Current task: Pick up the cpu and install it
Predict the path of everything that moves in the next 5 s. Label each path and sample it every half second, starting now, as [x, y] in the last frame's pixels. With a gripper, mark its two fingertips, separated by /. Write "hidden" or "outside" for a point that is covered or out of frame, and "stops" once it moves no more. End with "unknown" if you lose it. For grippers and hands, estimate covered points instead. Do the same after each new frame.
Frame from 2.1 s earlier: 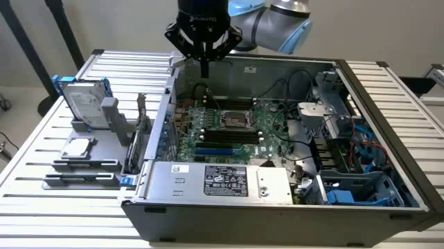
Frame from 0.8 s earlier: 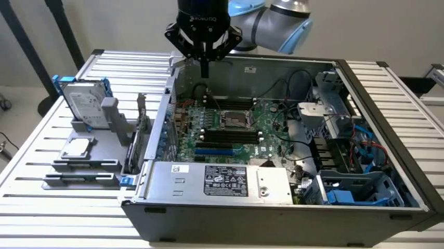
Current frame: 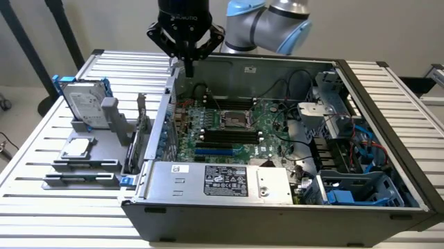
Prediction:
gripper: [191, 75]/[191, 75] [179, 75]/[179, 75] [168, 75]/[167, 75] [156, 76]/[156, 76] [144, 77]/[144, 77] [132, 78]/[132, 78] [121, 79]/[121, 79] [109, 80]/[109, 80] [98, 81]/[98, 81] [87, 82]/[86, 82] [75, 83]/[75, 83]

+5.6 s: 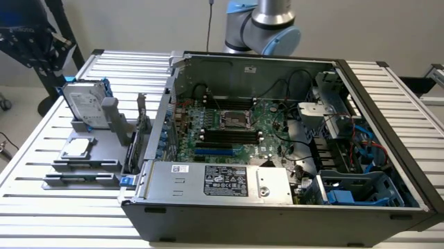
gripper: [62, 85]/[61, 85] [55, 85]/[55, 85] [55, 85]/[55, 85] [55, 85]/[55, 85] [58, 85]/[53, 85] [63, 85]/[47, 84] [67, 85]/[42, 83] [70, 88]/[42, 87] [70, 92]/[42, 91] [70, 97]/[42, 96] [71, 101]/[43, 100]

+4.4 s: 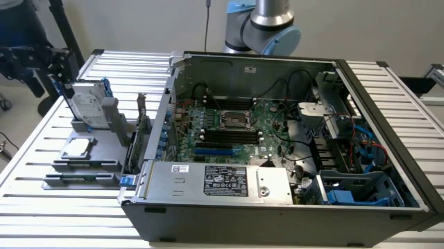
gripper: [70, 96]/[42, 95] [71, 100]/[43, 100] [72, 104]/[43, 104] [73, 107]/[44, 108] [73, 111]/[44, 111] [73, 114]/[44, 115] [73, 119]/[45, 120] [73, 125]/[45, 126] [76, 130]/[49, 131] [83, 133]/[56, 134] [85, 136]/[58, 136]

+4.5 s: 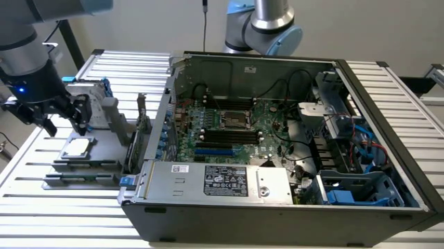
gripper: [83, 133]/[56, 134] [85, 136]/[58, 136] [87, 137]/[61, 136] [87, 137]/[62, 137] [87, 139]/[62, 139] [88, 141]/[64, 141] [89, 144]/[65, 144] [90, 146]/[66, 145] stops

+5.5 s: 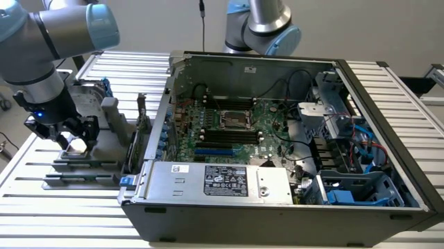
silver square CPU: [77, 147] [77, 147] [78, 147] [78, 147] [78, 147] [75, 142] [71, 137] [68, 130] [65, 124] [63, 117] [65, 112]
gripper: [91, 148]/[67, 147] [91, 148]/[67, 148] [90, 148]/[68, 148] [89, 148]/[69, 148] [89, 148]/[70, 148] [87, 145]/[67, 145] [83, 139]/[63, 139] [80, 133]/[59, 132] [78, 126]/[56, 126] [76, 119]/[53, 119] [79, 114]/[55, 114]

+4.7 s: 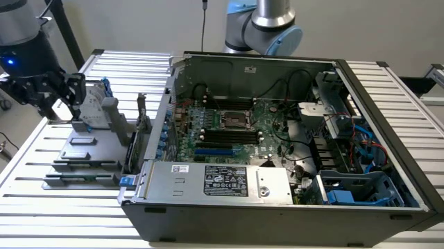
silver square CPU: [62, 114] [67, 110] [72, 106] [80, 102] [88, 99] [95, 95] [102, 92] [109, 89] [116, 86] [124, 84] [129, 84]
gripper: [76, 116]/[53, 117] [81, 112]/[57, 112] [87, 108]/[63, 108] [93, 103]/[69, 104] [101, 100]/[77, 100] [110, 98]/[85, 98] [118, 94]/[93, 94] [124, 90]/[99, 90] [130, 87]/[105, 87] [139, 86]/[113, 86] [147, 86]/[122, 86]

